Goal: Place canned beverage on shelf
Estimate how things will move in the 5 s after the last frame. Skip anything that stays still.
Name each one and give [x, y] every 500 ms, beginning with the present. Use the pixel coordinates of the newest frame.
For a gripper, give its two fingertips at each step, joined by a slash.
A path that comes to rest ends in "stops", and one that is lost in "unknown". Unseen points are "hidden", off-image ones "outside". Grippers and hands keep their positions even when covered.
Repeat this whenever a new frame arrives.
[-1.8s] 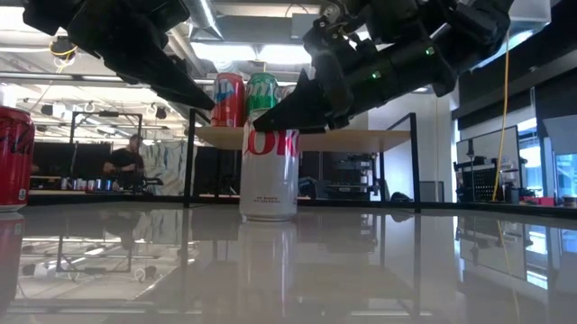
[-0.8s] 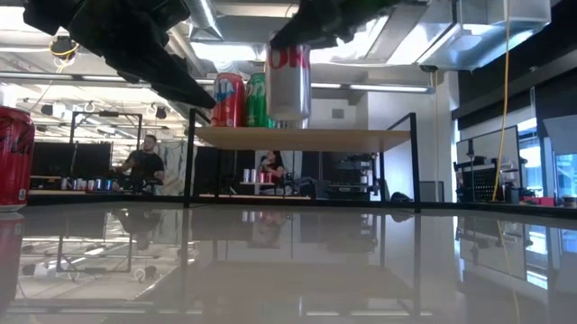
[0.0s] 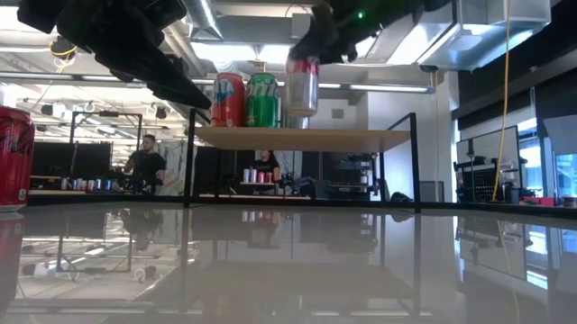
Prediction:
silver Diet Coke can: [302, 85] [301, 98] [299, 104] [298, 103] stops
robot's left gripper: [211, 106]/[192, 89] [212, 104]/[193, 88] [212, 104]/[194, 87] [212, 103]/[194, 87] [213, 103]/[194, 86] [212, 103]/[194, 86] [212, 103]/[194, 86] [212, 103]/[193, 86] [223, 85]/[206, 62] [254, 51]/[242, 18] [264, 29]/outside
robot's right gripper: [290, 47]/[302, 55] [291, 65]/[305, 72] [290, 69]/[304, 75] [287, 74]/[302, 80] [285, 76]/[300, 81] [283, 78]/[302, 83] [283, 60]/[301, 67] [326, 22]/[335, 37] outside/[432, 10] outside outside

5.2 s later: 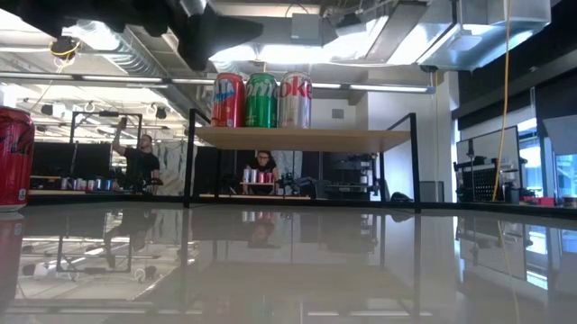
red Coca-Cola Zero can: hidden hidden hidden hidden hidden hidden [505, 17] [384, 32] [359, 72] [346, 99] [343, 109]
robot's left gripper: [262, 28]/outside [262, 25]/outside [262, 24]/outside [262, 24]/outside [262, 24]/outside [258, 19]/outside [258, 15]/outside [239, 23]/outside [251, 39]/outside [257, 54]/[243, 14] [258, 63]/[247, 28]
robot's right gripper: outside outside outside outside outside outside outside [391, 6]/[387, 16] [359, 51]/[366, 56] [345, 84]/[350, 88] [347, 96]/[352, 99]

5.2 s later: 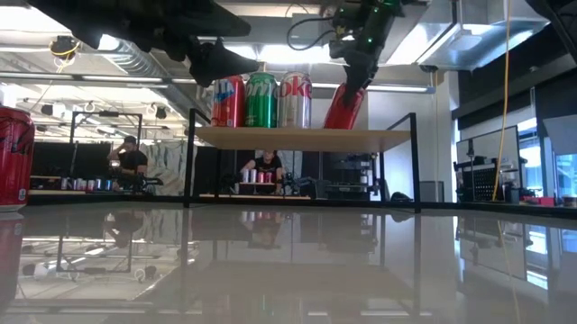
robot's right gripper: [347, 96]/[351, 98] [346, 99]/[350, 101] [354, 93]/[357, 95] [356, 95]/[360, 98] [348, 93]/[353, 97] [364, 71]/[369, 77] [379, 79]/[383, 83] [380, 113]/[384, 109] [370, 123]/[371, 122] [359, 115]/[360, 112] [347, 109]/[348, 106]

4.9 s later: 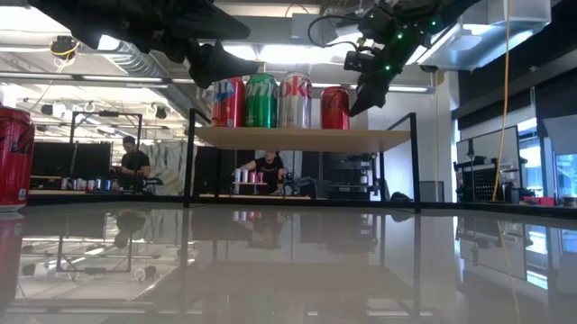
robot's left gripper: [258, 68]/[249, 35] [258, 68]/[249, 35] [264, 51]/[257, 15] [255, 62]/[250, 37] [160, 75]/[160, 52] [67, 78]/[77, 74] [53, 94]/[51, 93] [22, 98]/[18, 92] outside [7, 118]/outside [37, 104]/[32, 94]
robot's right gripper: [352, 110]/[352, 107] [344, 109]/[345, 106] [367, 76]/[369, 74] [380, 77]/[379, 79] [390, 34]/[382, 43] [390, 74]/[380, 80] stops

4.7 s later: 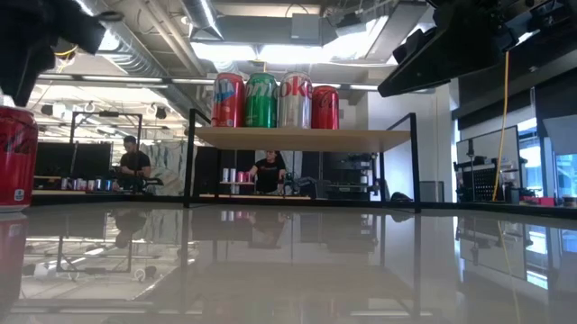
red Coca-Cola Zero can: [6, 159] [6, 159] [6, 159] [6, 159] [5, 159] [6, 159] [81, 119] [166, 123] [249, 141] [314, 155] [304, 153]
robot's left gripper: [19, 107]/[10, 97] [34, 104]/[31, 96] [48, 105]/[45, 95] [12, 126]/[1, 124] [10, 133]/[2, 127] outside [70, 109]/[77, 90] [152, 129]/[157, 104] [252, 121]/[270, 99] [296, 137]/[318, 119] [286, 136]/[306, 119]
robot's right gripper: [389, 74]/[380, 80] [389, 74]/[380, 80] [389, 74]/[380, 80] [389, 74]/[380, 80] [389, 73]/[380, 80] [389, 74]/[380, 81] [378, 55]/[369, 64] [451, 63]/[424, 82] [484, 96]/[457, 99] [513, 123]/[486, 120] [512, 124]/[485, 121]

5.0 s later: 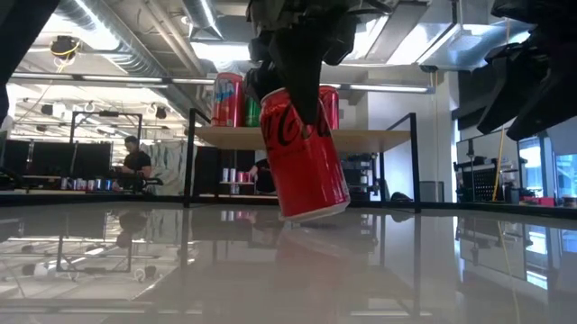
red Coca-Cola Zero can: [304, 153] [308, 154] [308, 159] [308, 159] [308, 159] [308, 159] [308, 159] [308, 159] [312, 159] stops
robot's left gripper: [286, 136]/[306, 119] [294, 136]/[316, 116] [302, 134]/[326, 112] [296, 123]/[317, 98] [235, 77]/[238, 77] [169, 88]/[160, 110] [187, 144]/[177, 154] [214, 154]/[203, 160] [251, 184]/[252, 197] [281, 190]/[280, 198] [296, 177]/[291, 169]
robot's right gripper: [512, 124]/[485, 121] [511, 123]/[484, 120] [510, 121]/[483, 119] [508, 119]/[482, 118] [490, 94]/[467, 100] [429, 27]/[404, 57] [346, 85]/[352, 99] [356, 100]/[356, 114] [354, 170]/[360, 160] [342, 171]/[353, 161] [353, 173]/[363, 154]

